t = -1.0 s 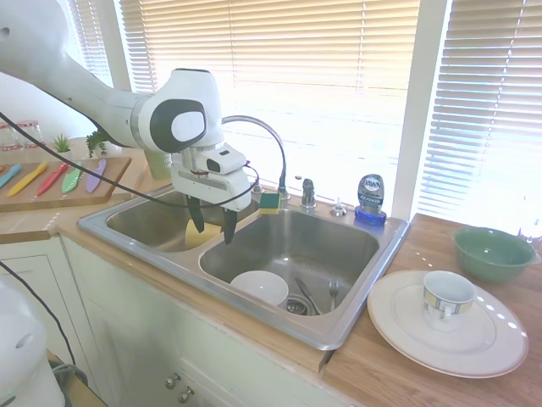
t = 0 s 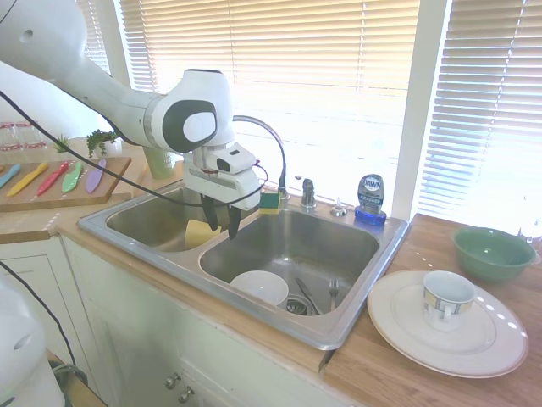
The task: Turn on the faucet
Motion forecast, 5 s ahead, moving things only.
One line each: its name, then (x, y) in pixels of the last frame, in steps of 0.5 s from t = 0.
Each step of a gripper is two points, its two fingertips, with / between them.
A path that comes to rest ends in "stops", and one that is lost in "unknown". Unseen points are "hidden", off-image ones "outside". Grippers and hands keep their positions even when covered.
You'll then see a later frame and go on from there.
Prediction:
chrome faucet handle: (307, 182) (307, 182) (307, 182) (307, 182) (307, 181) (307, 179) (307, 179) (307, 179) (307, 179) (312, 175) (313, 172)
gripper: (234, 236)/(214, 226) (245, 227)/(235, 222) (269, 209)/(268, 209) (285, 200)/(285, 200) (295, 187)/(295, 187) (294, 175)/(294, 175) (290, 170)/(290, 170) (287, 187)/(287, 187) (296, 180)/(296, 180) (305, 166)/(305, 166) (307, 157)/(307, 157)

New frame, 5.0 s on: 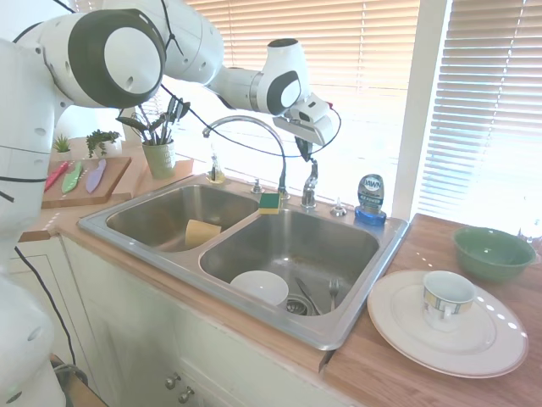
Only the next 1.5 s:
gripper: (307, 157)/(307, 157) (302, 176)/(302, 176) (265, 199)/(265, 199) (219, 230)/(219, 230)

